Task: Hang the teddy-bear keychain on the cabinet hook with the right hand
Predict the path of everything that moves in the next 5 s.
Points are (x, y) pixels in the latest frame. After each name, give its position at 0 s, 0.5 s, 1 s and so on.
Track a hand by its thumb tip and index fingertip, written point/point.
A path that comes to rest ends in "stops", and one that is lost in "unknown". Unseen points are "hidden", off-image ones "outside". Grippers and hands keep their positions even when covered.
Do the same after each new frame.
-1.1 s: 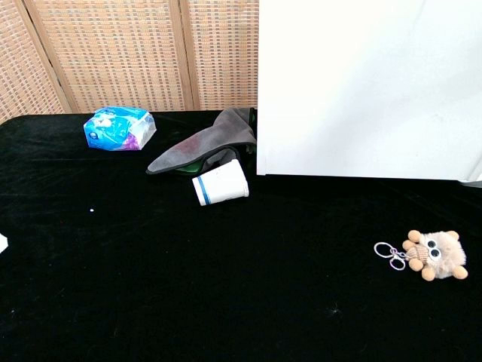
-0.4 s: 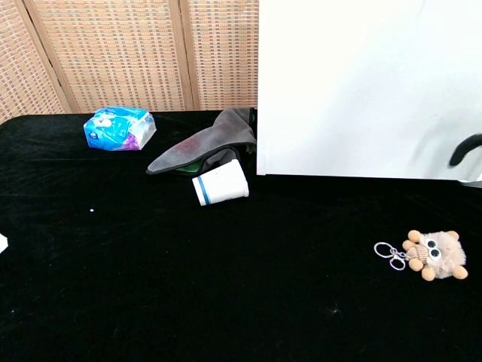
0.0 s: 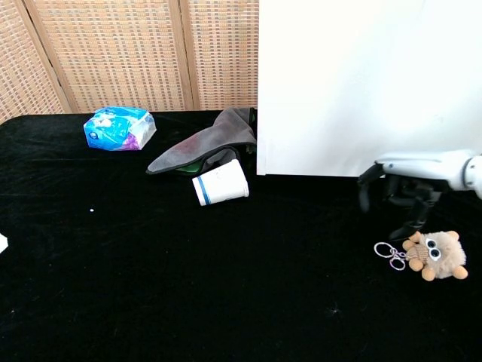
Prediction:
teddy-bear keychain: (431, 256) (431, 256) (431, 256) (431, 256) (428, 255) (401, 243) (361, 223) (375, 151) (420, 59) (435, 46) (431, 46)
right robot hand: (391, 238)/(365, 210) (370, 244)/(358, 230) (374, 243)/(365, 235) (374, 247)/(372, 242) (372, 244)/(373, 240) (374, 218)/(374, 214) (378, 180)/(377, 174) (412, 84)/(410, 77) outside outside outside

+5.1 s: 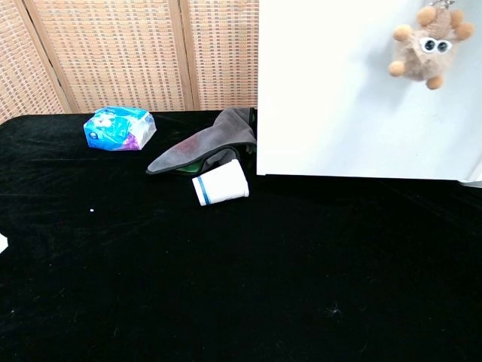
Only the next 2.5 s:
teddy-bear keychain: (430, 46) (426, 43) (427, 46) (423, 46) (417, 52) (416, 60)

